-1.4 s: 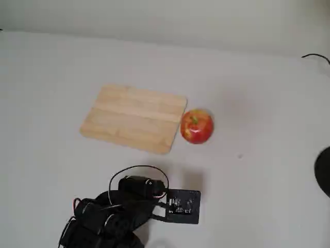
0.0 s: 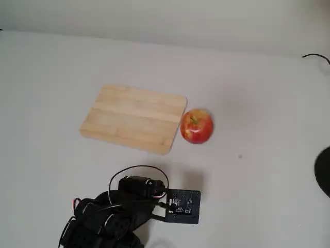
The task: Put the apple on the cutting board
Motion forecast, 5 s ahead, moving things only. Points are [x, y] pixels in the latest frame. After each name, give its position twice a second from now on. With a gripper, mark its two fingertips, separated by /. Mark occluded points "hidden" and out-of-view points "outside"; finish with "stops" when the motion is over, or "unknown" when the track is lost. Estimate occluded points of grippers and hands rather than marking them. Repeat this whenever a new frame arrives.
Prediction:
red apple: [197, 126] [197, 126] [197, 126] [197, 127] [190, 127] [163, 119] [126, 108] [120, 110] [119, 111] hidden hidden
black robot gripper: [159, 184]/[157, 187] [162, 171]/[161, 175] [150, 112]/[148, 117] [200, 106]/[189, 141] [193, 109]/[184, 140] [165, 104]/[160, 132] [125, 94]/[127, 121] [118, 95]/[122, 124] [114, 87]/[119, 117] [150, 100]/[149, 112] [159, 126]/[156, 133]

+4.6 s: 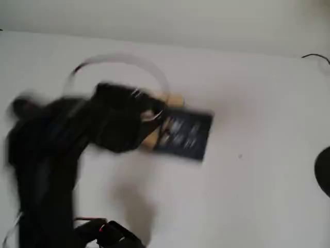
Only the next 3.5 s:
black robot gripper: [159, 103]/[156, 112] [159, 132]/[156, 138] [158, 160]/[156, 165] [158, 188]/[156, 191] stops

